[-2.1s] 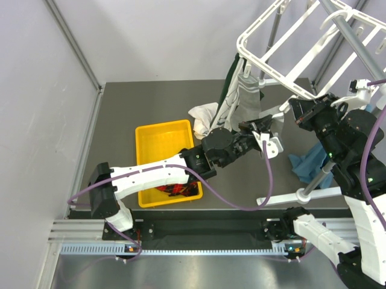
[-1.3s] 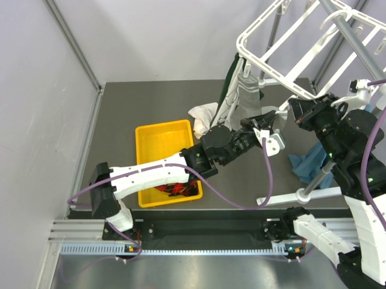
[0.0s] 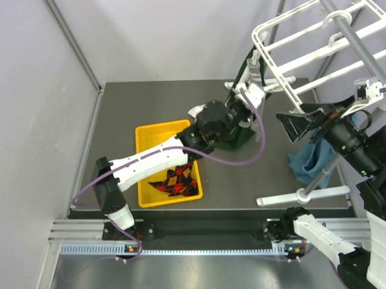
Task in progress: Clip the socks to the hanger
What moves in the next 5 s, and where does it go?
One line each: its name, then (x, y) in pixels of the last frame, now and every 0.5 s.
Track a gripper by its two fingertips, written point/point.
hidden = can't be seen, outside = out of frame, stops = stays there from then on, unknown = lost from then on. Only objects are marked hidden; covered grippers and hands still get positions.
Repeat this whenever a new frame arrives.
grey sock with white stripes: (256, 114) (250, 95) (258, 105) (265, 114) (267, 117) (269, 120) (272, 119) stops
grey sock with white stripes: (253, 83) (262, 70) (264, 73) (266, 75) (266, 76) (266, 75) (267, 74) (269, 75) (267, 74) (263, 73) (265, 76)
white plastic clip hanger: (329, 49) (332, 52) (335, 52) (337, 52) (337, 52) (337, 52) (337, 51) (338, 51) (337, 51) (335, 52) (337, 54)
blue cloth: (317, 152) (282, 151) (281, 153) (280, 154) (280, 155) (281, 156) stops
white and green garment: (231, 113) (236, 108) stops
robot's left gripper: (255, 90)/(255, 90) (247, 70)/(249, 71) (235, 78)/(247, 84) (255, 96)/(262, 110) (274, 102)/(280, 116) (278, 100)/(281, 108) (283, 106)/(287, 116) (290, 110)/(292, 113) (290, 117)/(292, 121) stops
robot's right gripper: (277, 110)/(300, 102) (281, 109)/(307, 103) (284, 108)/(310, 103) (283, 108)/(308, 104) (280, 110)/(301, 106) (270, 113)/(282, 109) (267, 115)/(278, 111) (272, 116)/(281, 113) (280, 113)/(290, 113) (284, 118)/(294, 118) (285, 117)/(295, 118)

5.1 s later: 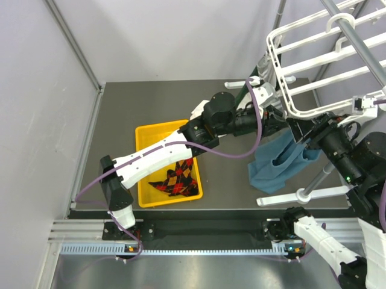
grey sock with white stripes: (265, 76) (263, 78) (265, 79) (266, 79) (266, 79) (267, 79) (263, 80) (268, 80) (271, 83) (265, 85) (261, 84)
robot's left gripper: (290, 119)/(291, 123) (294, 119)/(296, 123) (297, 121)/(299, 125) (283, 121)/(289, 131) (290, 119)/(294, 130) (297, 120)/(297, 121) (298, 120)/(299, 123) (295, 119)/(297, 122) (258, 120)/(268, 133) (181, 130)/(194, 133) (181, 153)/(192, 155)
robot's right gripper: (288, 116)/(298, 117) (289, 111)/(298, 112) (292, 111)/(297, 112) (291, 111)/(296, 112) (291, 111)/(296, 112) (294, 110)/(299, 112) (294, 113)/(303, 116) (297, 115)/(298, 115) (293, 114)/(295, 115) (291, 117)/(291, 117) (290, 118)/(290, 118)

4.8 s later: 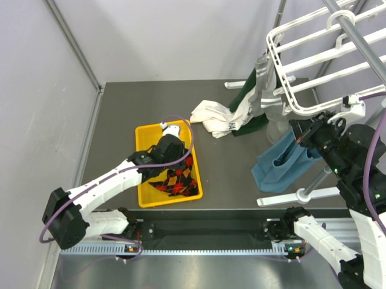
grey sock with white stripes: (276, 117) (270, 118) (273, 118) (276, 118) (277, 119) (277, 119) (276, 121) (277, 122) (279, 122) (271, 118) (286, 121)
blue cloth: (286, 158) (288, 159) (290, 159) (293, 159) stops
robot's left gripper: (173, 159)/(183, 160) (215, 130)/(228, 140) (271, 113)/(283, 131) (292, 104)/(303, 125) (299, 112)/(301, 116) (298, 118)/(300, 122) (298, 122)/(300, 125) (300, 123)/(302, 126) (292, 116)/(302, 131) (230, 116)/(245, 128) (176, 157)/(190, 159)
robot's right gripper: (290, 118)/(290, 118) (292, 118)/(294, 118) (304, 112)/(311, 114) (303, 113)/(310, 115) (303, 113)/(310, 115) (295, 113)/(306, 115) (293, 113)/(305, 115) (294, 113)/(303, 115) (300, 110)/(302, 111) stops

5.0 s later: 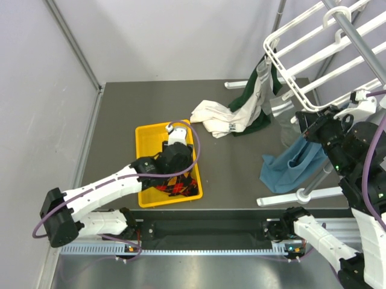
grey sock with white stripes: (286, 121) (276, 117) (280, 121) (281, 122) (279, 121) stops
red and black argyle sock: (178, 172) (178, 172) (175, 168) (175, 140) (168, 153) (165, 175) (165, 175) (165, 175) (165, 176) (165, 176) (178, 153)
red and black argyle sock: (183, 185) (183, 185) (183, 180) (182, 177) stops
robot's left gripper: (176, 157)/(190, 159) (169, 166)/(183, 167) (180, 157)/(180, 157) (173, 115)/(173, 115) (160, 146)/(162, 146) (146, 155)/(160, 150) (145, 171)/(152, 165) (147, 178)/(152, 173) (150, 179)/(155, 174) (153, 174)/(153, 174) (168, 138)/(168, 138)

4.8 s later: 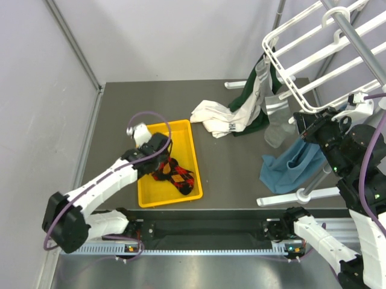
grey sock with white stripes: (277, 121) (277, 121) (275, 121) (274, 120) (274, 120) (273, 120) (273, 120) (274, 119) (275, 125) (270, 121) (265, 116)
grey sock with white stripes: (264, 84) (263, 83) (261, 81) (260, 81) (260, 81) (260, 80) (259, 80) (263, 80) (264, 79) (267, 77) (270, 75)
red and black argyle sock: (162, 166) (210, 135) (251, 140) (273, 140) (277, 137) (280, 136) (282, 136) (279, 131) (276, 114) (262, 110) (247, 108)
blue cloth: (296, 160) (296, 160) (296, 160) (296, 160) (296, 160) (296, 160) (296, 160) (296, 160) (296, 160) (287, 156) (279, 151)
robot's left gripper: (157, 155)/(157, 155) (207, 124)/(207, 124) (254, 129)/(254, 129) (268, 128)/(268, 128) (271, 125)/(271, 125) (275, 121)/(275, 121) (277, 122)/(277, 122) (279, 121)/(279, 121) (274, 98)/(274, 98) (261, 62)/(265, 64) (233, 67)/(250, 73)
robot's right gripper: (296, 112)/(298, 112) (294, 112)/(295, 112) (291, 111)/(292, 111) (288, 111)/(290, 111) (288, 111)/(289, 111) (288, 111)/(289, 112) (287, 112)/(288, 112) (277, 120)/(290, 121) (280, 131)/(301, 125) (307, 133)/(329, 117) (309, 116)/(336, 110)

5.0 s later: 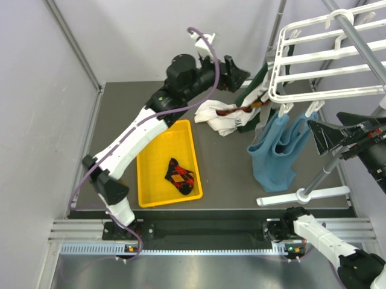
grey sock with white stripes: (264, 116) (282, 117) (285, 123) (276, 114) (268, 107) hidden (276, 79) (273, 77) (266, 96) (271, 105) (276, 109)
grey sock with white stripes: (270, 75) (267, 81) (265, 82) (269, 76) (273, 70) hidden (265, 77) (251, 77) (272, 68) (262, 69) (261, 73)
red and black argyle sock: (245, 108) (283, 147) (284, 140) (274, 127) (257, 102) (236, 63) (220, 55) (194, 52) (261, 110) (288, 117) (286, 130)
white plastic clip hanger: (337, 53) (340, 49) (338, 48) (339, 48) (337, 48) (327, 48) (314, 44) (307, 43) (334, 40) (333, 35) (331, 34)
blue cloth: (278, 151) (297, 155) (307, 149) (297, 145) (281, 133) (261, 109) (248, 101) (247, 109) (265, 134) (294, 137) (297, 138)
robot's left gripper: (231, 66)/(248, 72) (263, 118)/(270, 129) (297, 175)/(303, 188) (295, 155)/(303, 168) (264, 112)/(273, 119) (248, 73)/(259, 80) (233, 75)/(244, 79) (201, 78)/(218, 80) (196, 88)/(210, 91) (268, 151)/(275, 160) (287, 176)/(288, 177)
robot's right gripper: (309, 116)/(336, 110) (339, 111)/(370, 108) outside outside (369, 110)/outside (335, 104)/(365, 101) (337, 106)/(367, 104) (332, 109)/(362, 107) (331, 111)/(359, 109) (331, 114)/(360, 112) (327, 116)/(356, 114)

